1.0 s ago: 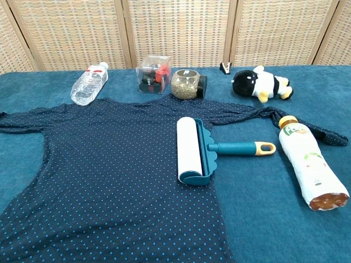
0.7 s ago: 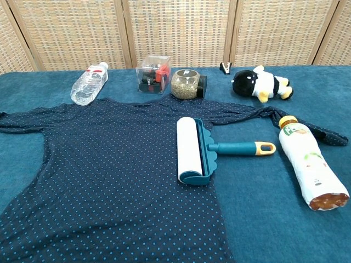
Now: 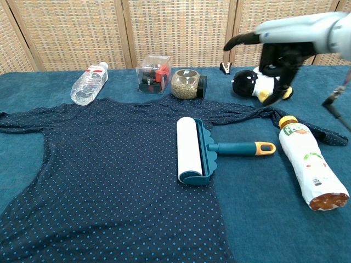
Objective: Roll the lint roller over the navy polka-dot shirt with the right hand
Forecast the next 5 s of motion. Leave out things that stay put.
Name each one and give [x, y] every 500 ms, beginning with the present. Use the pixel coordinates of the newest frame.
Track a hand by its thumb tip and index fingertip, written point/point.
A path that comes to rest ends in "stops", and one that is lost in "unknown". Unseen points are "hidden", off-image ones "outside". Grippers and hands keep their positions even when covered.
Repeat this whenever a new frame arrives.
teal lint roller with white roll: [208, 150] [208, 150] [208, 150] [208, 150] [208, 150] [208, 150] [195, 126] [164, 126] [151, 132] [176, 132] [194, 125]
right robot hand: [263, 105]/[225, 49] [235, 146]/[220, 122] [241, 148]/[233, 130] [239, 158]/[233, 139] [240, 161]/[234, 143] [242, 159]/[235, 145] [230, 131]/[222, 116] [194, 115]/[182, 101] [176, 112]/[159, 100] [200, 113]/[185, 101] [217, 106]/[203, 94]

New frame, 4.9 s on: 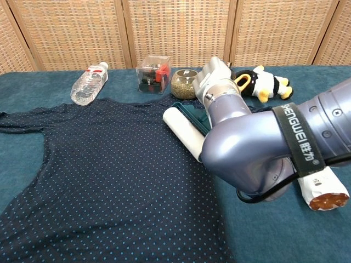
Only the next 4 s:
teal lint roller with white roll: [200, 122] [172, 137] [144, 158] [165, 145] [179, 137] [167, 145] [160, 153] [165, 156] [167, 156]
right robot hand: [222, 102]/[208, 91] [196, 118]/[182, 106] [170, 136]/[155, 123] [190, 125]/[176, 112] [204, 120]/[190, 107] [192, 127]/[178, 113] [186, 133]/[171, 121] [216, 124]/[182, 87] [271, 102]/[233, 47]

